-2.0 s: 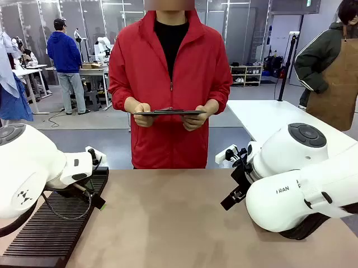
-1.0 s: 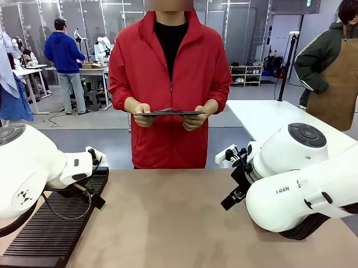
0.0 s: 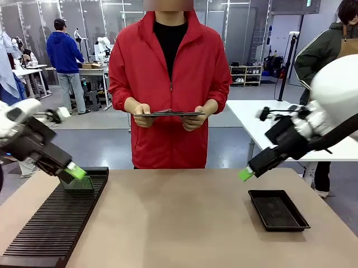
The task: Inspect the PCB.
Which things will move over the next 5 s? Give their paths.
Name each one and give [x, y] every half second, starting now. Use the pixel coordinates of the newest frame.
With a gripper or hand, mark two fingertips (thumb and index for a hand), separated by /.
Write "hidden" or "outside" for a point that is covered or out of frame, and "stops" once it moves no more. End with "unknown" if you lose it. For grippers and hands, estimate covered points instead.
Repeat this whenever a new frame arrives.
robot's left gripper: [83, 174]/[74, 180] [5, 158]/[17, 178] outside outside outside outside [40, 164]/[27, 154] [61, 180]/[53, 165] [61, 180]/[53, 165] [60, 186]/[59, 167] [49, 184]/[57, 164]
robot's right gripper: [255, 174]/[243, 175] [303, 175]/[307, 160] [356, 188]/outside [355, 190]/outside [357, 191]/outside stops

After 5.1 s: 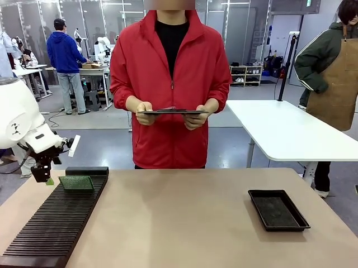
green circuit board: [77, 183] [77, 183] [77, 183] [77, 182] [77, 182] [77, 181] [75, 167] [65, 150] [79, 144] [93, 138] [105, 132]
robot's left gripper: [49, 184]/[58, 165] [56, 188]/[65, 169] [59, 189]/[69, 172] [63, 186]/[66, 181] [64, 187]/[66, 184] [64, 185]/[64, 184] [66, 173]/[66, 173] [61, 162]/[61, 162] [64, 162]/[63, 162] [81, 153]/[81, 153] [109, 134]/[109, 135]

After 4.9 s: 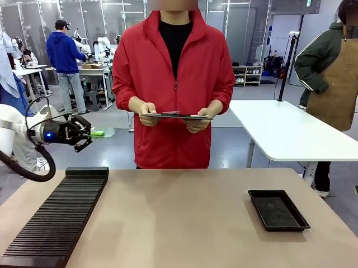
green circuit board: [104, 133] [110, 131] [113, 130] [113, 130] [113, 130] [113, 130] [113, 130] [113, 129] [117, 127] [131, 115] [148, 99]
clipboard with paper: [176, 116] [178, 116] [184, 115] [193, 113] [195, 112] [193, 109] [187, 107] [183, 111] [183, 118] [187, 123] [186, 123]
red pen: [171, 113] [172, 112] [177, 111] [185, 109] [188, 108] [187, 105] [182, 103] [177, 107] [176, 115] [180, 121] [179, 121]
hand on the left: [153, 112]/[158, 119] [153, 113]/[157, 119] [143, 119]/[148, 125] [126, 131]/[132, 136] [114, 126]/[119, 134] [106, 124]/[112, 133] [107, 123]/[113, 133] [110, 123]/[113, 133] [115, 122]/[117, 131] [128, 111]/[131, 118] [142, 95]/[146, 101]
hand on the right: [200, 113]/[187, 121] [196, 113]/[187, 120] [199, 112]/[190, 118] [206, 110]/[196, 117] [207, 109]/[197, 116] [206, 106]/[195, 114] [202, 104]/[191, 113] [199, 108]/[189, 115] [199, 114]/[190, 122] [202, 117]/[196, 129] [202, 117]/[196, 129]
robot's left gripper: [105, 136]/[105, 137] [117, 133]/[117, 133] [115, 133]/[115, 133] [115, 133]/[115, 133] [115, 133]/[115, 133] [115, 133]/[115, 133] [115, 132]/[115, 133] [115, 131]/[115, 135] [113, 123]/[114, 140] [110, 119]/[111, 142] [107, 120]/[109, 143]

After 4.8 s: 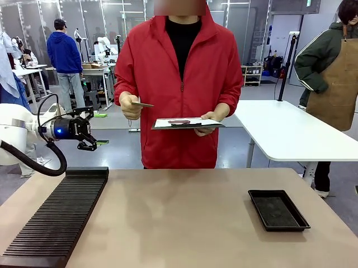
green circuit board: [141, 104] [160, 91] [177, 87] [187, 91] [189, 89] [190, 82] [189, 77] [196, 85] [222, 94] [226, 111] [227, 125]
clipboard with paper: [187, 123] [186, 122] [184, 120] [182, 120] [180, 121] [179, 121] [181, 118] [187, 119] [199, 123] [198, 128] [195, 133]
red pen: [179, 122] [178, 120] [177, 118] [175, 118] [173, 118] [171, 118] [173, 116] [180, 116] [190, 120] [189, 126] [187, 131]
hand on the left: [136, 100]/[140, 107] [151, 87]/[155, 93] [167, 83]/[170, 89] [174, 84]/[178, 92] [176, 84]/[179, 87] [178, 83]/[181, 78] [176, 80]/[178, 74] [183, 89]/[186, 82] [206, 92]/[215, 90] [212, 107]/[212, 110] [215, 119]/[209, 127]
hand on the right: [202, 117]/[196, 130] [202, 116]/[196, 128] [202, 115]/[195, 125] [200, 115]/[194, 126] [199, 115]/[193, 126] [197, 115]/[191, 126] [199, 114]/[191, 123] [204, 114]/[196, 124] [213, 116]/[206, 127] [213, 122]/[206, 132] [213, 124]/[206, 136]
robot's left gripper: [108, 119]/[110, 142] [107, 120]/[109, 143] [107, 120]/[109, 143] [106, 119]/[108, 142] [62, 107]/[69, 135] outside/[2, 161] outside outside outside stops

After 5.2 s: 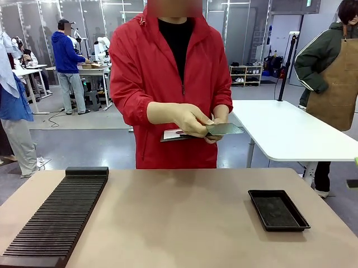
clipboard with paper: [193, 134] [201, 134] [205, 134] [208, 133] [208, 134] [207, 134] [206, 134] [206, 133] [207, 133] [207, 133] [198, 135]
red pen: [186, 132] [192, 132] [196, 132] [199, 132] [199, 132] [198, 132] [197, 132] [197, 131] [198, 131] [198, 132] [191, 134]
hand on the left: [213, 123]/[207, 132] [215, 124]/[209, 132] [217, 124]/[211, 131] [219, 124]/[212, 131] [218, 123]/[212, 131] [217, 123]/[210, 131] [216, 122]/[210, 131] [216, 122]/[210, 131] [216, 123]/[210, 131] [213, 117]/[210, 134] [195, 104]/[203, 136]
hand on the right: [214, 121]/[205, 138] [221, 124]/[212, 140] [225, 125]/[215, 141] [228, 125]/[217, 141] [228, 125]/[217, 141] [227, 125]/[216, 142] [226, 124]/[216, 142] [226, 124]/[215, 141] [227, 123]/[216, 141] [227, 124]/[216, 142] [220, 125]/[211, 143]
robot's right gripper: [347, 185]/[355, 164] [293, 152]/[297, 123] [252, 150]/[252, 119] [234, 148]/[234, 115] [222, 136]/[222, 134] [219, 137]/[219, 133] stops

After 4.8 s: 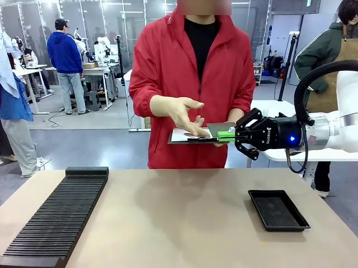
green circuit board: [223, 130] [223, 130] [227, 131] [253, 156] [266, 176] [272, 191] [272, 195] [272, 198] [273, 202] [274, 206] [275, 210]
clipboard with paper: [202, 136] [191, 134] [186, 135] [188, 135] [182, 131] [175, 127] [172, 126] [170, 125] stops
red pen: [195, 135] [186, 134] [183, 135] [181, 135] [172, 125] [164, 114] [167, 111] [170, 108] [169, 105] [159, 105] [160, 106]
hand on the left: [203, 105]/[209, 136] [183, 104]/[194, 135] [177, 112]/[182, 128] [178, 127]/[183, 132] [173, 121]/[177, 125] [167, 111]/[171, 117] [170, 110]/[174, 116] [173, 108]/[176, 115] [173, 107]/[175, 114] [162, 107]/[164, 115] [164, 108]/[165, 115]
hand on the right: [224, 126]/[214, 143] [215, 125]/[206, 142] [209, 126]/[202, 142] [206, 125]/[201, 141] [200, 122]/[197, 135] [195, 119]/[194, 129] [192, 118]/[191, 129] [189, 117]/[188, 128] [186, 117]/[185, 128] stops
robot's right gripper: [218, 137]/[218, 136] [218, 137]/[218, 136] [219, 137]/[219, 136] [249, 168]/[249, 167] [272, 196]/[271, 196] [271, 207]/[270, 206] [274, 211]/[274, 210] [273, 213]/[272, 212] [275, 216]/[266, 209] [284, 214]/[265, 200] [291, 212]/[270, 198]

